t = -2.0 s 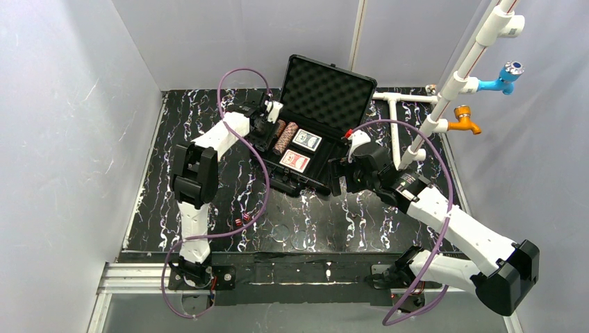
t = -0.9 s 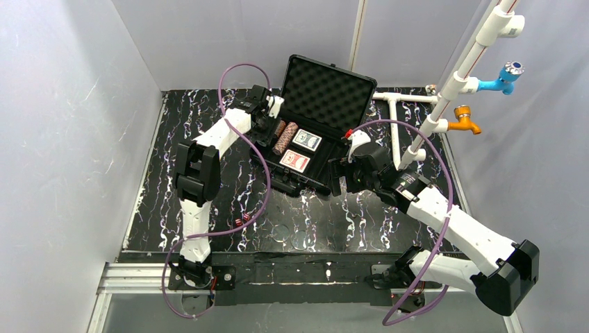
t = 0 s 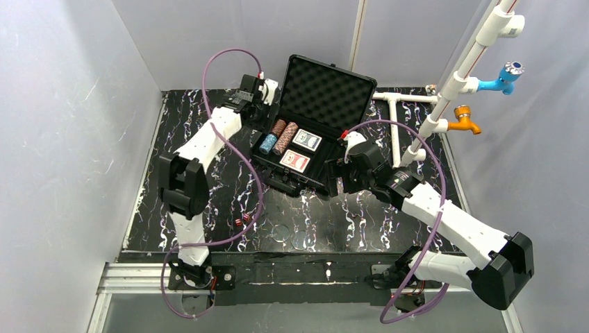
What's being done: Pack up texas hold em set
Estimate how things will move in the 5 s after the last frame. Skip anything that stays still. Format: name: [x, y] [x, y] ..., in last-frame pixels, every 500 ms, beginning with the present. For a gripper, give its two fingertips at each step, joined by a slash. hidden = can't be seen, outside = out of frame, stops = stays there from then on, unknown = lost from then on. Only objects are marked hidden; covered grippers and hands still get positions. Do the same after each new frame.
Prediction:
left gripper: [254, 126]/[271, 128] [242, 151]/[256, 154] [246, 150]/[259, 152] [255, 148]/[264, 148] [261, 146]/[267, 144] [264, 144]/[269, 141] [261, 141]/[269, 139] [229, 134]/[255, 136] [187, 135]/[232, 140] [173, 136]/[222, 137] [167, 137]/[218, 136]
right gripper: [333, 195]/[350, 191] [329, 196]/[346, 192] [329, 196]/[346, 192] [329, 196]/[346, 192] [329, 196]/[346, 192] [329, 196]/[346, 192] [328, 196]/[345, 192] [325, 197]/[341, 192] [319, 197]/[334, 190] [297, 213]/[313, 205] [282, 231]/[297, 223]

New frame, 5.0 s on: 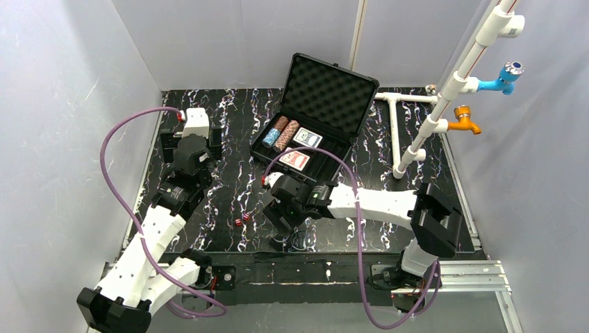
right gripper: [281, 233]/[295, 224] [276, 241]/[289, 232] [274, 244]/[286, 234] [274, 244]/[283, 236] [274, 244]/[283, 236] [269, 237]/[277, 231] [263, 223]/[271, 219] [267, 203]/[276, 198] [278, 166]/[286, 161] [285, 142]/[294, 139] [292, 130]/[301, 127]

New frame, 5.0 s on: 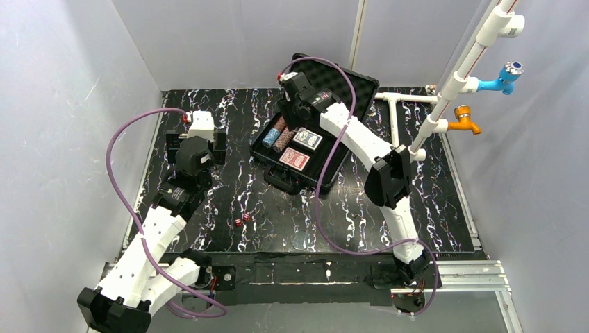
right gripper: [292, 130]/[300, 127] [302, 132]/[310, 130] [301, 136]/[310, 132] [300, 136]/[309, 132] [299, 136]/[310, 132] [296, 134]/[313, 129] [295, 131]/[312, 126] [294, 139]/[313, 133] [297, 177]/[315, 171] [301, 216]/[317, 210] [300, 235]/[317, 230]

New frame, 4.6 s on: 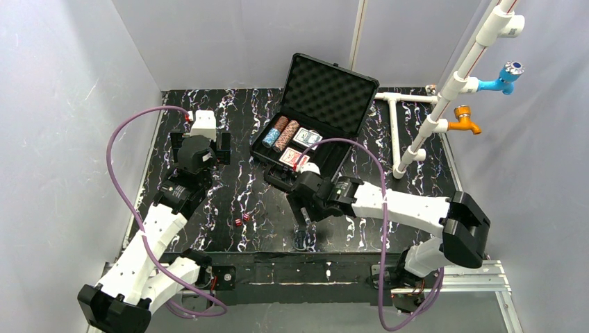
right gripper: [301, 224]/[318, 218] [299, 238]/[317, 234] [298, 252]/[317, 247] [299, 260]/[318, 254] [301, 265]/[318, 259] [302, 267]/[316, 261] [300, 264]/[313, 259] [296, 257]/[307, 254] [294, 253]/[305, 251] [294, 251]/[304, 250] [292, 249]/[302, 248]

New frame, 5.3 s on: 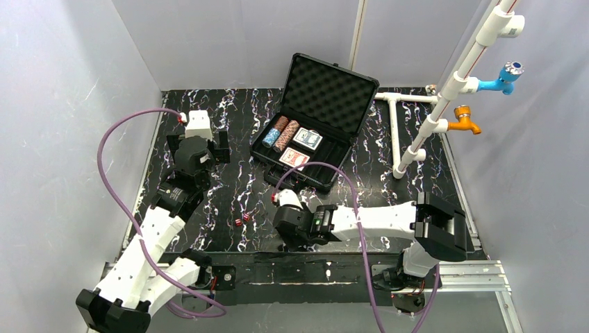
clear round button: hidden hidden [280, 167] [287, 158] [291, 155] [291, 156] stops
left gripper: [171, 141]/[224, 136] [159, 158]/[202, 134] [164, 149]/[181, 143] [157, 148]/[192, 143] [155, 148]/[205, 138] [159, 145]/[211, 135] [163, 143]/[215, 133] [166, 143]/[217, 133] [174, 141]/[222, 133] [185, 136]/[226, 135] [184, 144]/[222, 126]
right gripper: [289, 247]/[299, 245] [279, 219]/[288, 215] [276, 184]/[286, 181] [281, 158]/[291, 155] [285, 154]/[295, 151] [286, 155]/[296, 151] [286, 156]/[297, 153] [287, 158]/[297, 154] [287, 159]/[297, 155] [284, 160]/[300, 155] [288, 158]/[306, 152]

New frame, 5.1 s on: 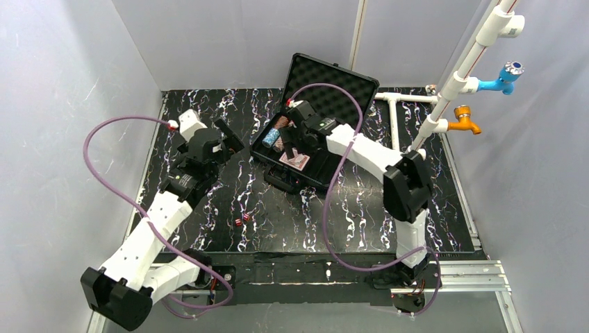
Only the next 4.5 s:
left gripper: [182, 147]/[220, 121] [183, 143]/[230, 135] [174, 152]/[224, 147] [163, 158]/[213, 150] [152, 164]/[203, 151] stops
right gripper: [290, 157]/[307, 151] [296, 170]/[314, 164] [282, 196]/[299, 188] [269, 212]/[286, 206] [259, 222]/[276, 221] [253, 225]/[267, 227] [250, 227]/[263, 230] [248, 227]/[259, 229] [247, 226]/[256, 227] [247, 225]/[255, 226]

